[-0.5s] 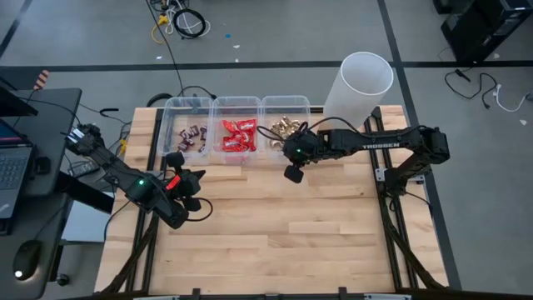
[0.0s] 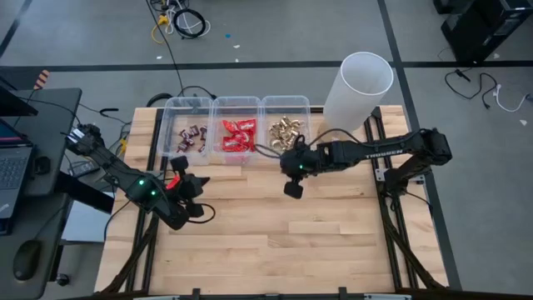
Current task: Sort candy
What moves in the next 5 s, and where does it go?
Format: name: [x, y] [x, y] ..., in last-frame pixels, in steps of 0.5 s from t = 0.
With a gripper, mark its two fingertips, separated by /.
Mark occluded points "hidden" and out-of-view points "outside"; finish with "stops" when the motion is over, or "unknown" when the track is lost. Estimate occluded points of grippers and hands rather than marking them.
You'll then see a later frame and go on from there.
robot's left gripper: [209, 177]/[209, 177] [231, 196]/[231, 196] [211, 184]/[211, 184] [191, 179]/[191, 179] [193, 183]/[193, 183] [192, 191]/[192, 191] [206, 195]/[206, 195] [208, 189]/[207, 189] stops
robot's right gripper: [283, 172]/[283, 172] [265, 184]/[265, 184] [301, 165]/[301, 165] [322, 165]/[322, 165] [328, 168]/[328, 168] [329, 174]/[329, 174] [325, 181]/[325, 181] stops

